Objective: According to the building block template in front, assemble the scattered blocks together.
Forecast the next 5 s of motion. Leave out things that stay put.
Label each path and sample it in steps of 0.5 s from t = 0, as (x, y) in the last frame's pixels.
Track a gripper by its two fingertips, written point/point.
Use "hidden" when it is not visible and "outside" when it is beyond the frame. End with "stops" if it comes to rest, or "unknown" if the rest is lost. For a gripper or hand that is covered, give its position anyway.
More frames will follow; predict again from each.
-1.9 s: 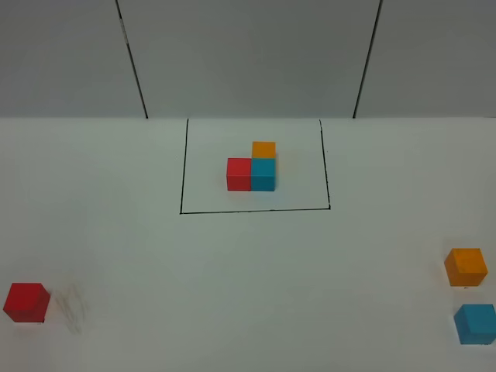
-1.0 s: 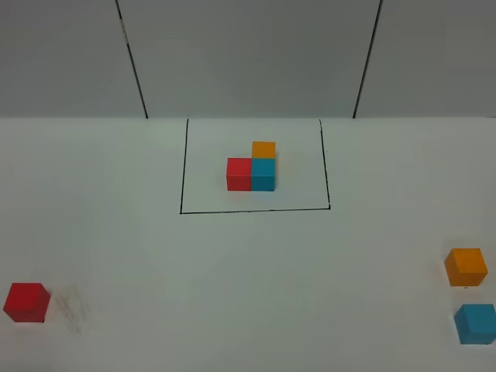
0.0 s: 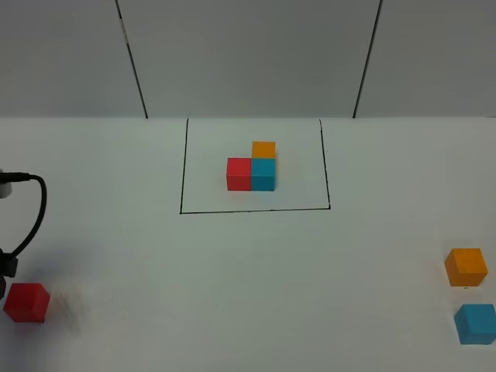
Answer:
red cube: (26, 302) (26, 302) (26, 302) (26, 302) (26, 302) (26, 299) (23, 271) (120, 245) (195, 272) (223, 294) (235, 302)
left gripper: (0, 298)/(1, 296) (0, 299)/(13, 297) (0, 302)/(29, 301) (0, 305)/(40, 303) (0, 307)/(44, 305) (0, 311)/(46, 311) (2, 270)/(40, 283) (111, 259)/(127, 245) (192, 291)/(199, 267) (221, 311)/(226, 287) (233, 319)/(237, 295)

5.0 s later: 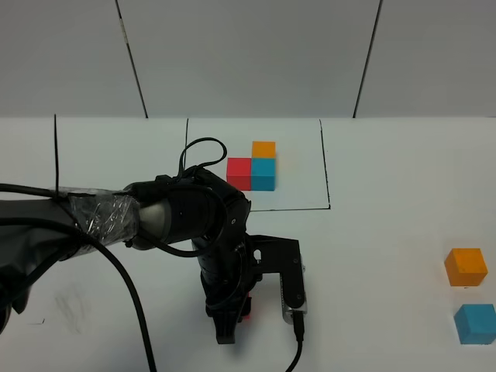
left gripper: (233, 319)/(237, 295) (233, 319)/(237, 296) (233, 321)/(236, 293) (232, 322)/(236, 283) (232, 323)/(236, 277) outside outside outside outside outside outside

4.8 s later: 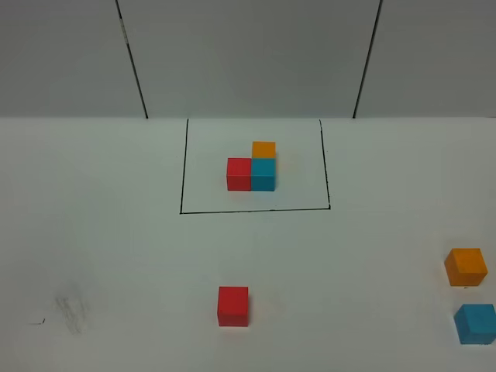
right gripper: outside outside outside outside outside outside (484, 317)/(494, 319) (470, 307)/(494, 306) (454, 309)/(494, 305) (457, 318)/(494, 313) (454, 327)/(494, 323)

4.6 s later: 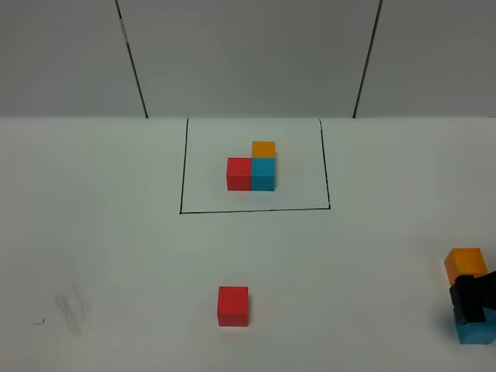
blue cube: (476, 324) (476, 324) (458, 330) (425, 341) (393, 352) (368, 325) (338, 292) (298, 287) (280, 299) (278, 298) (271, 298)
right gripper: (460, 321)/(494, 316) (452, 329)/(494, 325) (435, 341)/(474, 332) (413, 354)/(435, 336) (390, 367)/(395, 340) (373, 344)/(367, 315) (346, 314)/(336, 285) (302, 306)/(297, 278) (281, 318)/(279, 290) (278, 316)/(277, 288) (271, 316)/(271, 289)

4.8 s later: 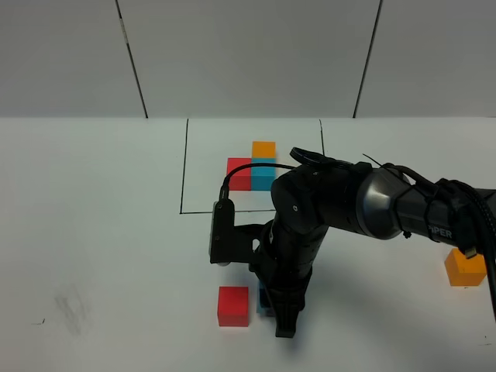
blue cube: (273, 296) (268, 302) (264, 307) (261, 306) (263, 308) stops
right gripper: (273, 314)/(273, 287) (268, 320)/(268, 292) (264, 324)/(264, 297) (262, 324)/(262, 297) (263, 329)/(263, 294) (266, 334)/(266, 289) (318, 282)/(332, 243) (407, 243)/(442, 218) (453, 245)/(494, 233) (448, 255)/(494, 248) (446, 263)/(494, 258)

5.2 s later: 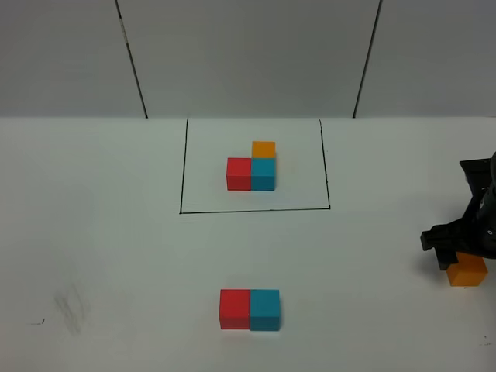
orange cube: (466, 267) (466, 267) (466, 255) (417, 230) (346, 204) (321, 218) (288, 227) (282, 240) (275, 255) (272, 267) (272, 270)
right gripper: (447, 268)/(494, 263) (444, 277)/(494, 271) (448, 263)/(488, 259) (401, 237)/(436, 232) (329, 211)/(365, 206) (304, 224)/(340, 222) (272, 234)/(307, 231) (266, 247)/(299, 244) (259, 261)/(292, 259) (257, 271)/(290, 272) (256, 275)/(289, 275)

